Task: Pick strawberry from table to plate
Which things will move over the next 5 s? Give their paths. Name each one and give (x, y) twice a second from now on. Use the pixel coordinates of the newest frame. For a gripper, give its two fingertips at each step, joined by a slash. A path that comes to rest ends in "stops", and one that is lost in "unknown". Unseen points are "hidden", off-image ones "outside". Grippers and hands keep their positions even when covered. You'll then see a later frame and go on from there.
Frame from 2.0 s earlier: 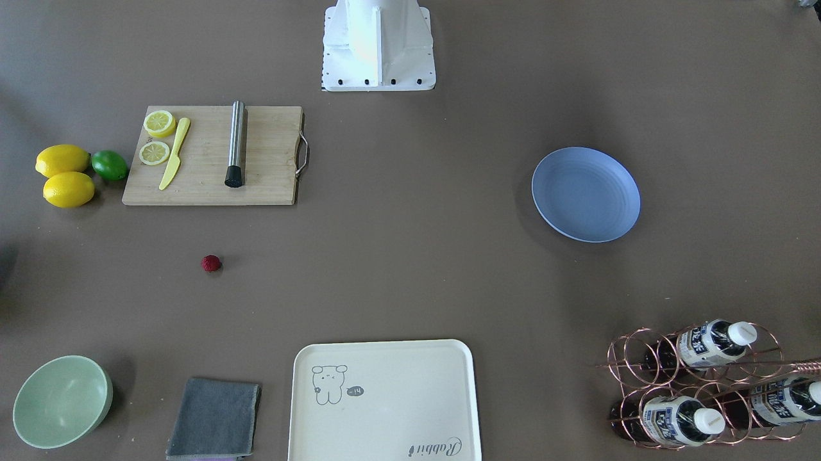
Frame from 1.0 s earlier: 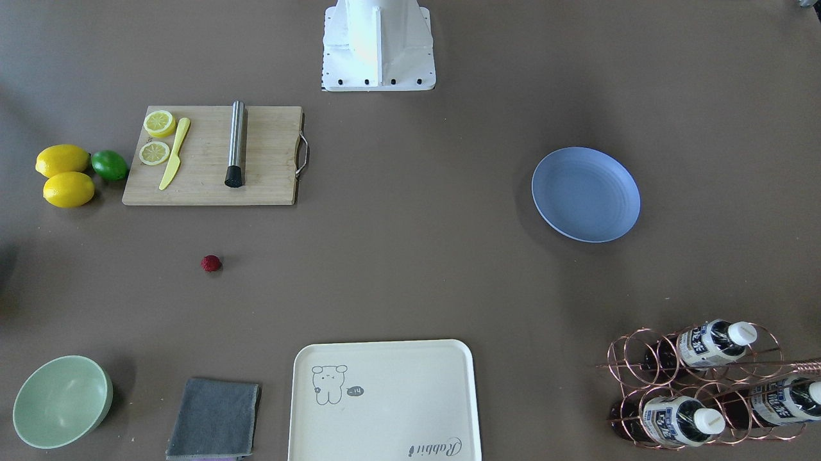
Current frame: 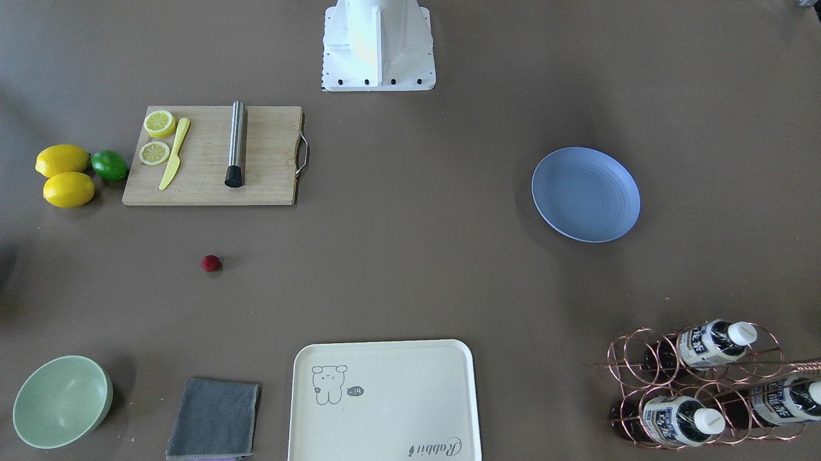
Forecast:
robot's left gripper: outside outside outside outside outside outside outside outside outside outside/(791, 227) outside/(776, 226)
robot's right gripper: outside outside outside outside outside outside outside outside outside outside (36, 239)/outside

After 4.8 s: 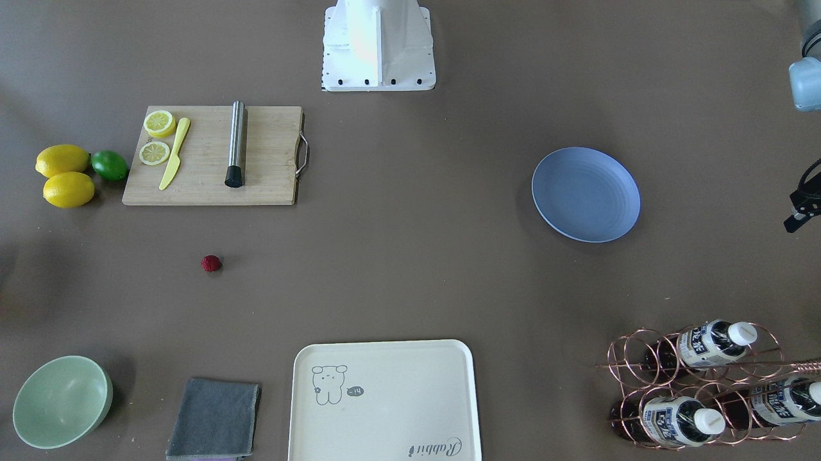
blue plate: (586, 195) (586, 195) (586, 195) (586, 195) (586, 195) (586, 195) (581, 197) (568, 201) (538, 203) (479, 196) (393, 181)
robot's left gripper: outside/(785, 230) (778, 233)/(732, 219) (708, 224)/(671, 210) (664, 223)/(628, 210) (649, 220)/(616, 207) (639, 220)/(615, 210) (631, 218)/(613, 212) (617, 214)/(616, 213) (605, 214)/(603, 213) (537, 211)/(536, 211) (451, 189)/(450, 188)
robot's right gripper: outside (77, 242)/(21, 250) (88, 245)/(33, 252) (94, 249)/(38, 253) (93, 250)/(38, 254) (93, 250)/(38, 254) (93, 250)/(37, 254) (92, 250)/(36, 254) (93, 249)/(38, 253) (120, 253)/(64, 258) (167, 257)/(115, 260)

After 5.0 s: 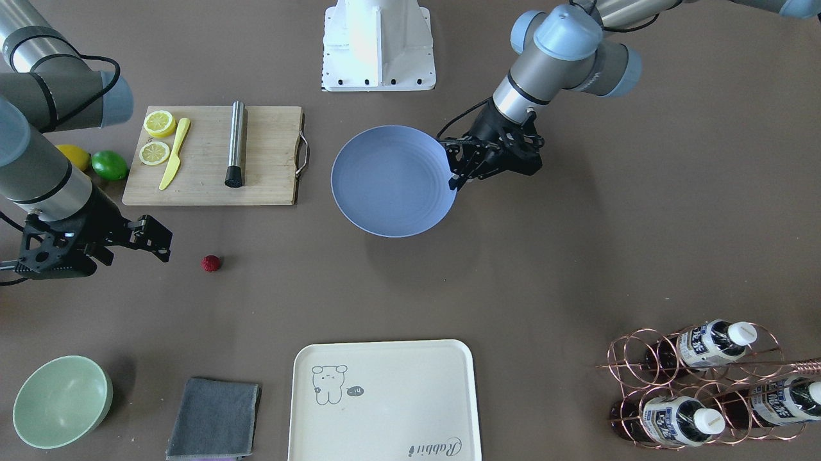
blue plate: (394, 181) (385, 183) (376, 186) stops
red strawberry: (212, 264) (212, 264) (212, 264) (212, 264) (212, 264) (212, 264) (210, 264) (227, 255) (265, 236) (311, 211) (350, 189)
robot's left gripper: (454, 189)/(453, 189) (426, 190)/(424, 190) (426, 191)/(425, 191) (434, 190)/(418, 187) (455, 187)/(415, 178) (457, 187)/(416, 178) (458, 188)/(418, 179) (473, 197)/(431, 187) (543, 227)/(497, 213) (624, 246)/(571, 232) (716, 239)/(663, 226)
robot's right gripper: (165, 257)/(112, 260) (191, 254)/(141, 256) (202, 250)/(153, 252) (211, 247)/(163, 248) (221, 255)/(174, 256) (228, 262)/(181, 263) (223, 262)/(192, 263) (220, 263)/(203, 264) (255, 248)/(238, 249) (322, 212)/(306, 213) (364, 185)/(348, 186)

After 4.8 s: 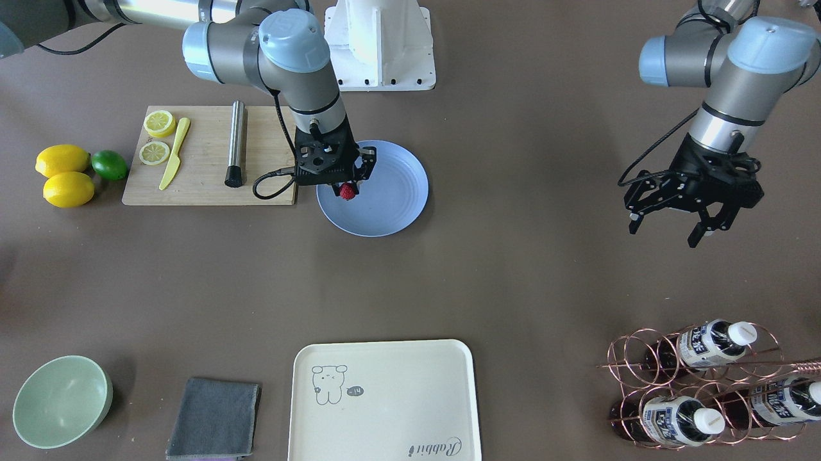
red strawberry: (348, 191) (355, 187) (362, 183) (369, 180) (372, 183) stops
robot's left gripper: (687, 245)/(632, 233) (768, 230)/(714, 217) outside/(785, 203) outside/(795, 201) outside/(796, 202) outside/(796, 202) outside/(812, 199) outside outside outside outside
robot's right gripper: (354, 192)/(338, 194) (371, 178)/(356, 180) (373, 180)/(358, 182) (377, 180)/(362, 181) (378, 185)/(363, 187) (390, 184)/(353, 188) (315, 173)/(264, 176) (92, 188)/(29, 196) outside outside outside

